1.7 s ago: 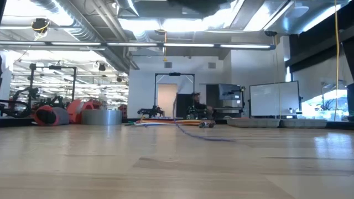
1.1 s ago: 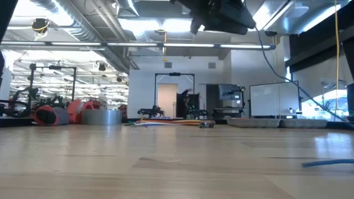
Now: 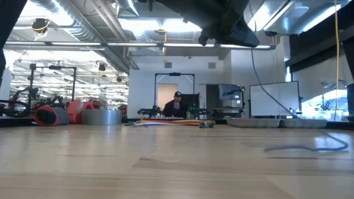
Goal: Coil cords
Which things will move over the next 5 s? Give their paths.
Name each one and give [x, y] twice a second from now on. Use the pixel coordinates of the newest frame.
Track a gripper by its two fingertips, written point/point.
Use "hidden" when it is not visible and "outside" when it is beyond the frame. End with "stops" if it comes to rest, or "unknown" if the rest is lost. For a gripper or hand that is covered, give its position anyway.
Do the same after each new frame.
black spool: hidden hidden [223, 4] [218, 2] [215, 5] [215, 17] [211, 20] [204, 15] [197, 11] hidden hidden
blue cord: [296, 117] [222, 104] [176, 99] [170, 103] [172, 103] [187, 97] [201, 93] [215, 91] [228, 89] [223, 86] [214, 81]
robot's left gripper: [256, 43]/[256, 43] [194, 53]/[194, 53] [178, 9]/[178, 9] [172, 45]/[172, 45] [173, 39]/[173, 39] [171, 21]/[171, 21] outside outside [218, 2]/[218, 2] [213, 15]/[213, 15] [211, 19]/[211, 19]
robot's right gripper: outside outside [222, 5]/[222, 5] outside outside [223, 1]/[223, 1] [210, 23]/[210, 23] [206, 16]/[206, 16] [203, 8]/[203, 8] outside outside

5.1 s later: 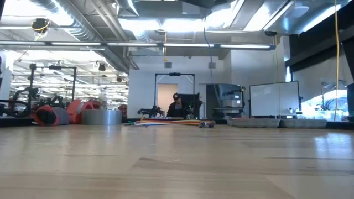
black spool: hidden hidden hidden hidden hidden hidden [199, 12] hidden hidden hidden [200, 50]
blue cord: [212, 80] [213, 78] [207, 75] [194, 68] [193, 62] [194, 50] [195, 39] [203, 34] [211, 29] [212, 20] [203, 58]
robot's left gripper: [211, 21]/[211, 21] [210, 24]/[210, 24] [207, 27]/[207, 27] [206, 28]/[206, 28] [199, 24]/[199, 24] outside outside [214, 2]/[214, 2] [215, 5]/[215, 5] [202, 22]/[202, 22] [178, 3]/[178, 3]
robot's right gripper: outside outside outside outside outside outside [210, 6]/[210, 6] outside outside outside outside

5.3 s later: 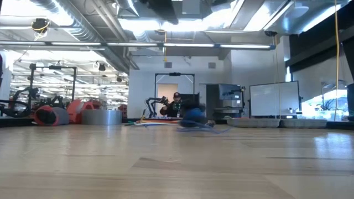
black spool: [194, 116] [194, 119] [194, 122] [194, 123] [186, 119] [182, 121] [182, 122] [181, 122] [182, 120] [189, 90] [203, 52]
blue cord: [198, 124] [198, 125] [198, 126] [198, 127] [194, 126] [191, 125] [191, 125] [191, 125] [191, 125] [199, 115] [213, 103]
robot's left gripper: [176, 24]/[176, 24] [172, 27]/[174, 27] [168, 46]/[171, 48] [164, 53]/[166, 55] [165, 52]/[167, 55] [165, 54]/[167, 56] [165, 54]/[167, 56] [165, 54]/[167, 56] [165, 54]/[167, 56] [165, 54]/[167, 56] [177, 44]/[180, 45]
robot's right gripper: outside [241, 19]/[240, 20] [230, 95]/[228, 91] [201, 114]/[198, 106] [199, 121]/[195, 112] [199, 121]/[196, 112] [198, 126]/[195, 119] [194, 118]/[192, 111] [192, 119]/[190, 114] [193, 81]/[193, 81] [211, 46]/[211, 46]

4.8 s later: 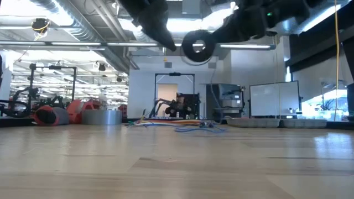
black spool: [199, 46] [209, 61] [210, 64] [210, 63] [207, 62] [203, 62] [205, 64] [205, 63] [206, 60] [202, 50] [199, 43]
blue cord: [210, 102] [217, 105] [219, 106] [219, 105] [217, 105] [216, 105] [217, 106] [216, 105] [216, 104] [213, 100] [213, 97]
robot's left gripper: [171, 48]/[173, 50] [182, 59]/[184, 61] [191, 63]/[193, 62] [198, 42]/[200, 39] [198, 44]/[201, 42] [199, 52]/[202, 50] [201, 47]/[203, 46] [199, 46]/[201, 44] [201, 52]/[201, 51] [192, 43]/[192, 43] [193, 35]/[193, 35]
robot's right gripper: [205, 43]/[205, 43] [214, 55]/[214, 55] [216, 58]/[215, 58] [216, 59]/[216, 59] [214, 52]/[214, 52] [210, 57]/[210, 57] [210, 58]/[210, 58] [211, 57]/[211, 57] [210, 54]/[210, 54] [234, 35]/[232, 38] [228, 61]/[225, 61]

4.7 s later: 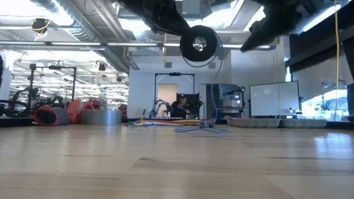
black spool: [199, 44] [199, 42] [200, 41] [198, 28] [198, 23] [197, 23] [196, 24] [194, 23] [197, 18] [216, 2] [215, 6]
blue cord: [211, 97] [214, 97] [217, 98] [227, 100] [226, 96] [225, 94] [226, 93] [225, 93] [221, 93] [210, 91] [217, 92]
robot's left gripper: [193, 36]/[193, 36] [193, 35]/[193, 35] [193, 35]/[193, 35] [192, 14]/[192, 14] [193, 14]/[193, 14] [192, 14]/[192, 14] [192, 14]/[192, 14] [193, 14]/[193, 14] [190, 4]/[190, 3] [189, 24]/[191, 23] [208, 65]/[211, 63]
robot's right gripper: [246, 46]/[241, 50] [222, 55]/[219, 57] [221, 61]/[221, 61] [240, 90]/[240, 90] [236, 53]/[234, 56] outside/[216, 0] [202, 16]/[201, 21] [199, 25]/[199, 25] [202, 17]/[202, 18] outside [224, 8]/[224, 8]

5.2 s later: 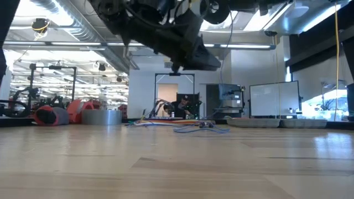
black spool: [215, 8] [214, 8] [214, 8] [214, 9] [213, 22] [209, 30] [203, 24] [200, 12] [206, 1] hidden hidden
blue cord: [220, 93] [219, 93] [216, 92] [198, 90] [184, 92] [199, 88] [199, 89] [192, 91] [196, 89] [213, 85] [224, 80]
robot's left gripper: [215, 69]/[218, 67] [217, 76]/[220, 74] [220, 82]/[222, 80] [198, 80]/[198, 80] [174, 28]/[174, 28] outside [213, 12]/[213, 12] [219, 35]/[220, 35] [220, 38]/[220, 38] [215, 52]/[215, 52] [194, 56]/[194, 56]
robot's right gripper: [224, 8]/[224, 9] [223, 8]/[223, 8] [223, 8]/[223, 8] [223, 9]/[223, 9] [221, 19]/[221, 19] [218, 27]/[219, 27] [210, 24]/[210, 24] [209, 8]/[209, 8] outside outside outside

